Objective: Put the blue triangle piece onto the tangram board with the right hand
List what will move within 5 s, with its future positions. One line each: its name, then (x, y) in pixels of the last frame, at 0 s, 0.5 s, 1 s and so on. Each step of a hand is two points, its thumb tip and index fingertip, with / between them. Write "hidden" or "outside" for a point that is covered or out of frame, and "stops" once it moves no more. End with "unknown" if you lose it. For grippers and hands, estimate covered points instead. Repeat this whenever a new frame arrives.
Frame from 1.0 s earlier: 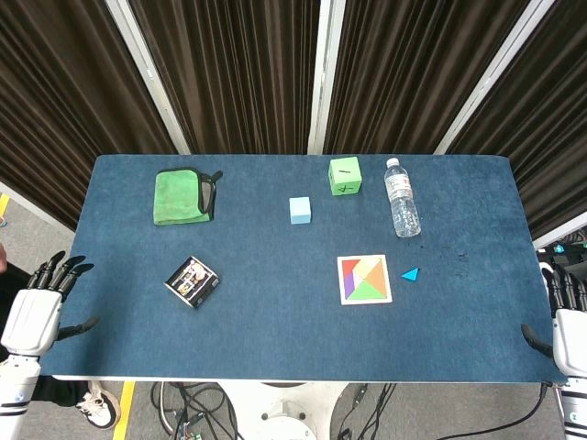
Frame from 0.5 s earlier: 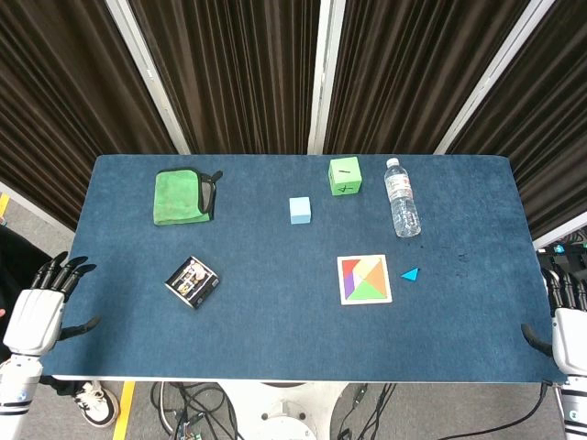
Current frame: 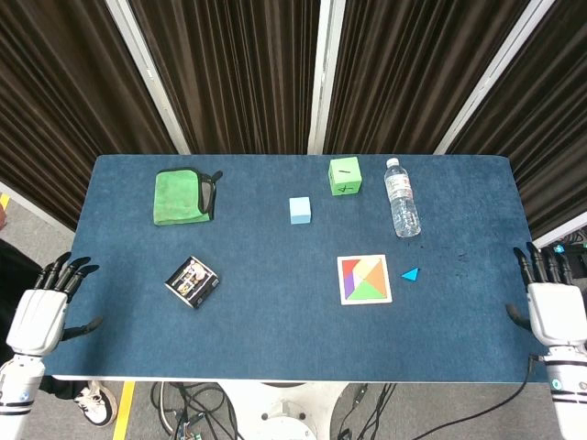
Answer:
right robot hand: (507, 304)/(515, 247) (460, 287)/(452, 235) (437, 290)/(428, 239) (424, 291)/(415, 244) (424, 285)/(415, 256) (419, 285)/(411, 259) (414, 284)/(408, 264) (413, 283)/(408, 266) (413, 282)/(408, 267) (414, 282)/(409, 268) (407, 276)/(399, 261)
bystander's hand: (5, 218)/(2, 227) (13, 284)/(2, 295) (20, 247)/(12, 258) (15, 204)/(8, 215) (19, 271)/(10, 285) (11, 270)/(4, 282) (17, 238)/(11, 249) (17, 229)/(8, 239) (16, 277)/(4, 290) (14, 273)/(7, 284) (14, 236)/(10, 247)

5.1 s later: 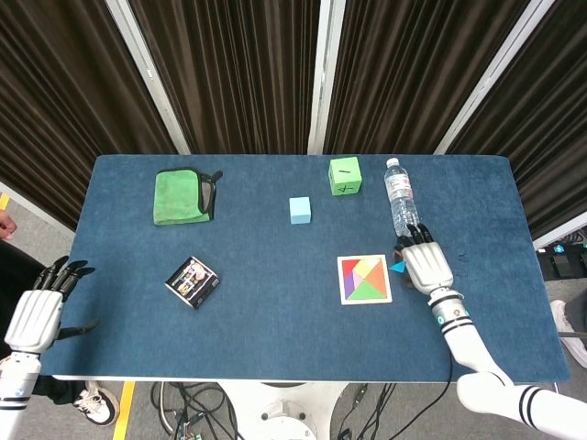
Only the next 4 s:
blue triangle piece: (399, 267) (384, 258) (377, 264) (377, 261) (375, 262) stops
right robot hand: (405, 275)/(396, 259) (388, 268)/(382, 252) (379, 273)/(376, 257) (379, 271)/(377, 256) (377, 271)/(375, 256) (373, 270)/(372, 256) (372, 269)/(371, 254) (368, 267)/(367, 251) (360, 264)/(356, 244)
bystander's hand: (15, 228)/(11, 238) (22, 247)/(15, 259) (20, 266)/(14, 278) (18, 258)/(11, 267) (18, 245)/(11, 255) (15, 260)/(8, 269) (16, 260)/(10, 270) (19, 248)/(13, 258) (20, 258)/(13, 268)

